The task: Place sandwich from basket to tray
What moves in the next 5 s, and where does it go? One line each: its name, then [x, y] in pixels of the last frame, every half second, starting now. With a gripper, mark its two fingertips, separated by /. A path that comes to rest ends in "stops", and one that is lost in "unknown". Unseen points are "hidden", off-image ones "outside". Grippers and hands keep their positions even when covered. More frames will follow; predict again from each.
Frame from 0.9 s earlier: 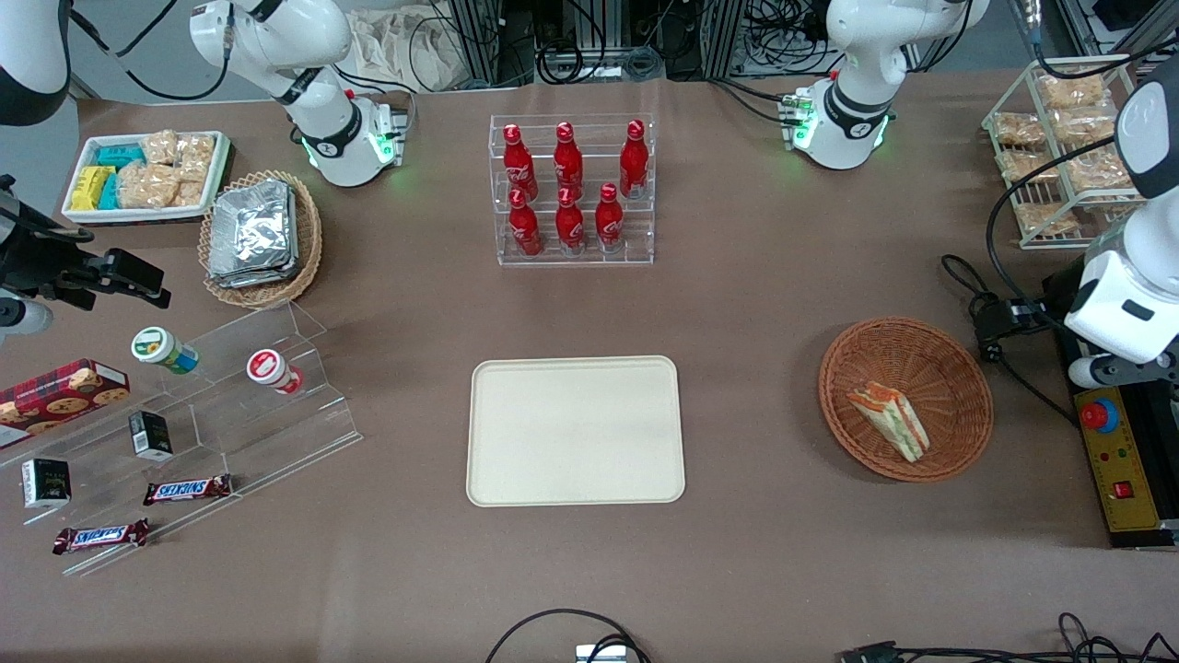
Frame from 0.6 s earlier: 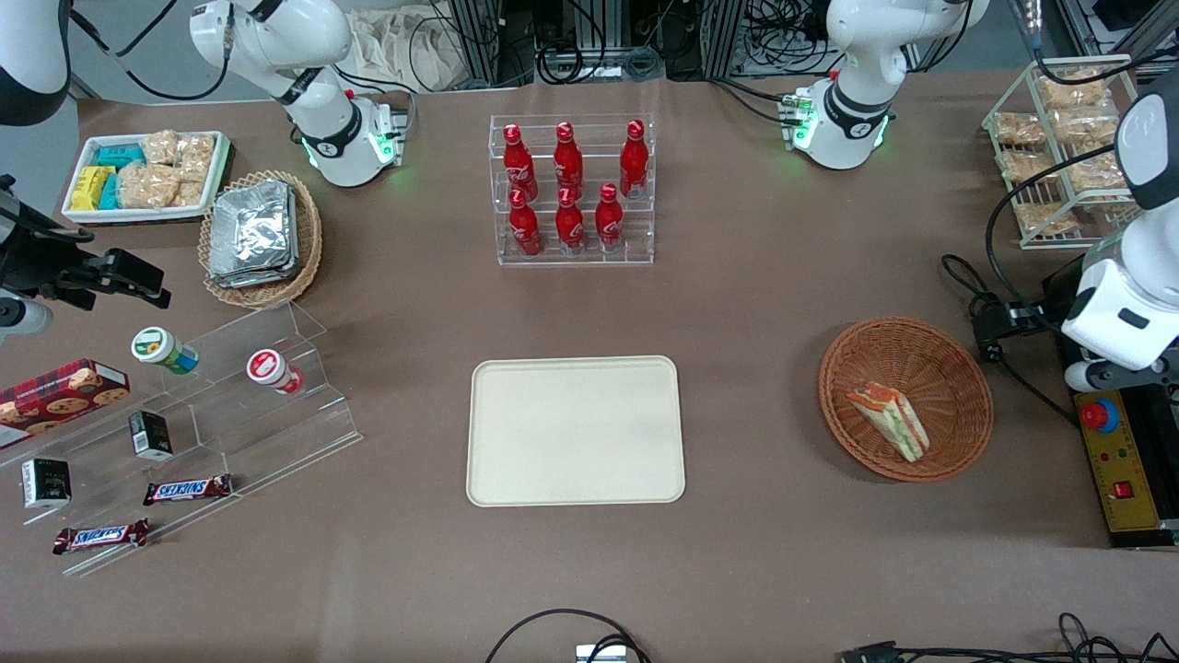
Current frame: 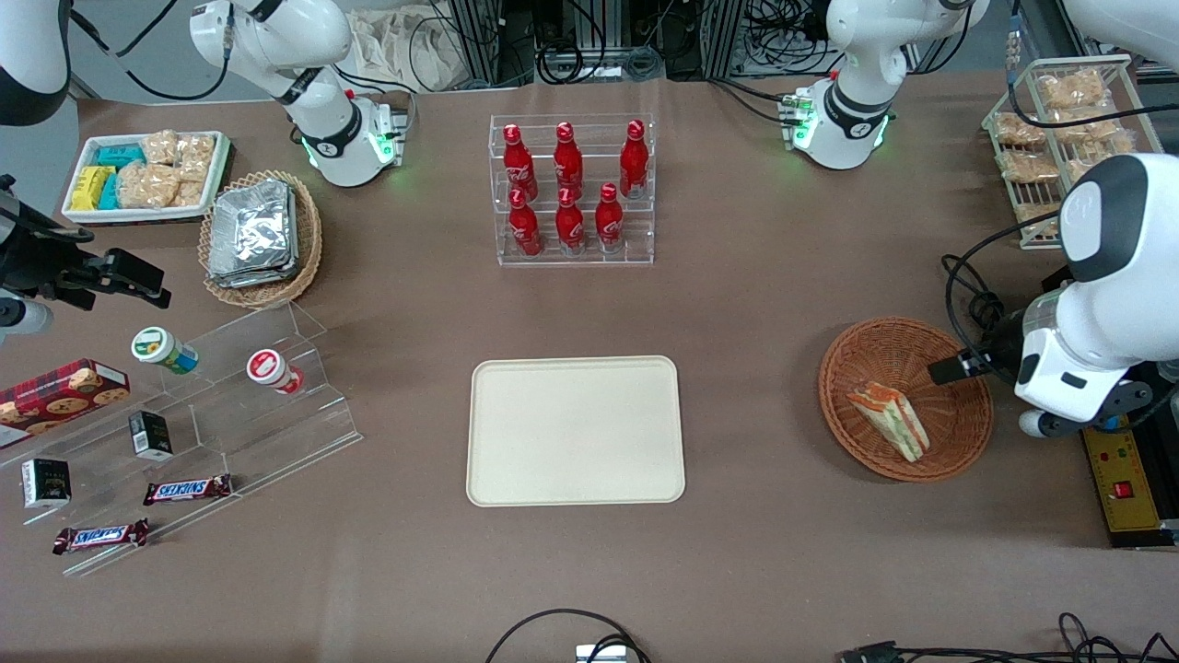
wrapped triangular sandwich: [892, 420] [892, 420] [892, 420] [892, 420] [892, 420] [892, 420] [896, 421] [918, 427] [939, 435] [884, 451] [764, 459]
gripper: [935, 373]/[994, 351] [902, 406]/[942, 369] [885, 411]/[924, 377] [878, 421]/[915, 388] [873, 423]/[911, 391] [872, 424]/[907, 395] [881, 418]/[895, 406] [905, 426]/[912, 419] [936, 428]/[946, 422] [880, 437]/[891, 433] [750, 443]/[762, 442]

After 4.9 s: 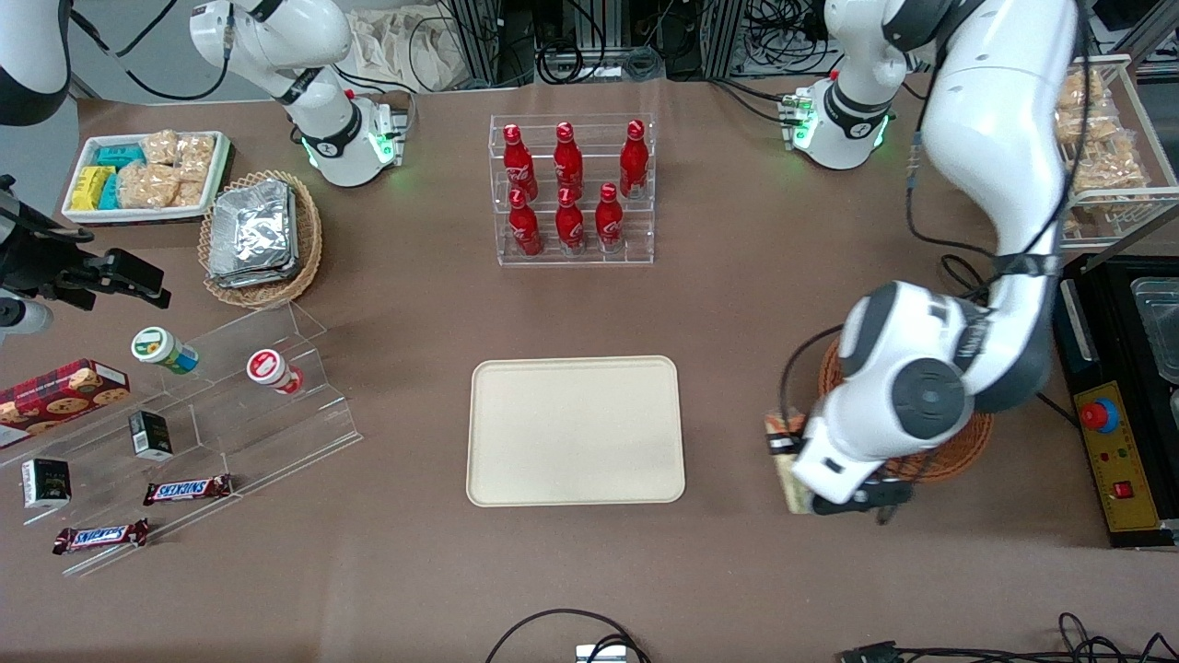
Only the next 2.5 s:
wrapped triangular sandwich: [790, 462] [674, 447] [649, 434] stops
gripper: [787, 447]/[798, 446] [650, 425]/[662, 424] [631, 421]/[666, 419] [657, 414]/[711, 402] [777, 346]/[836, 323] [836, 320]/[892, 291]

